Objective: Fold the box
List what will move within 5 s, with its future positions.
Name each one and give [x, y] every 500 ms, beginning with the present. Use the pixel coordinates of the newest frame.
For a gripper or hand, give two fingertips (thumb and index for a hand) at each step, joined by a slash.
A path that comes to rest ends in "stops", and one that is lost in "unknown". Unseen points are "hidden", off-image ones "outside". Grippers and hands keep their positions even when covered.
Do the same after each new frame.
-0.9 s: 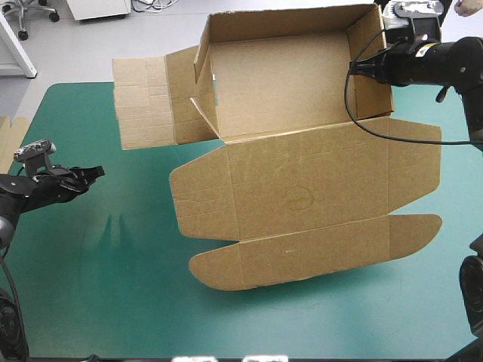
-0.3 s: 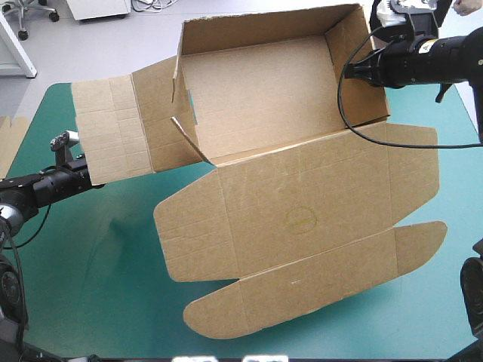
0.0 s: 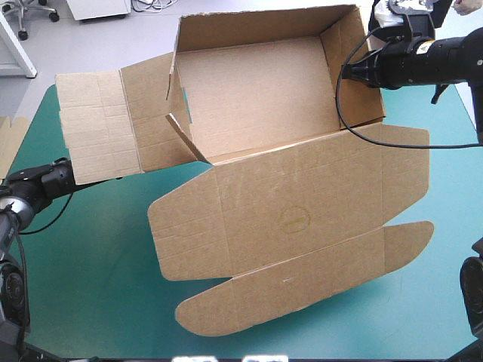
brown cardboard box: [267, 164] [282, 176] [293, 183] [300, 182] [301, 181] [295, 181] [290, 180] [290, 181] [281, 191] [276, 197] [272, 204]
left gripper: [137, 159]/[139, 167] [160, 140]/[162, 147] [180, 123]/[182, 129] [196, 108]/[198, 115] [205, 102]/[206, 109] [208, 102]/[209, 109] [212, 102]/[212, 109] [214, 105]/[214, 113] [220, 111]/[220, 117] [214, 112]/[213, 119] [216, 124]/[214, 130]
right gripper: [355, 76]/[366, 78] [354, 88]/[365, 90] [353, 95]/[365, 97] [354, 95]/[365, 97] [353, 96]/[364, 98] [351, 99]/[361, 100] [348, 101]/[358, 102] [348, 105]/[358, 106] [336, 113]/[345, 113] [331, 120]/[340, 121] [323, 125]/[332, 126]
human hand: [454, 7]/[460, 14] [455, 8]/[462, 16] [454, 10]/[463, 18] [451, 15]/[461, 22] [450, 15]/[461, 23] [452, 13]/[462, 22] [454, 11]/[463, 22] [457, 14]/[454, 22] stops

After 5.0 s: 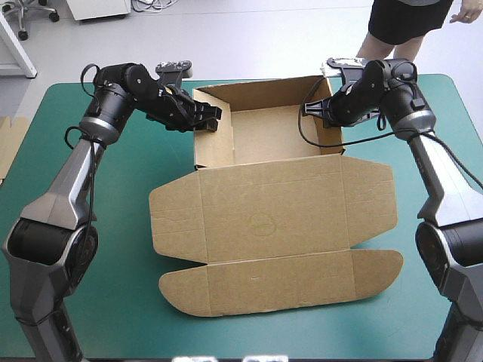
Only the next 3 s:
brown cardboard box: [272, 204] [265, 210] [272, 217] [273, 221] [269, 222] stops
left gripper: [217, 123]/[214, 130] [211, 131]/[209, 137] [210, 137]/[207, 143] [211, 142]/[207, 147] [209, 144]/[204, 149] [215, 144]/[203, 148] [220, 144]/[200, 147]
right gripper: [324, 124]/[333, 125] [319, 134]/[327, 134] [321, 139]/[330, 138] [321, 144]/[330, 143] [319, 146]/[327, 146] stops

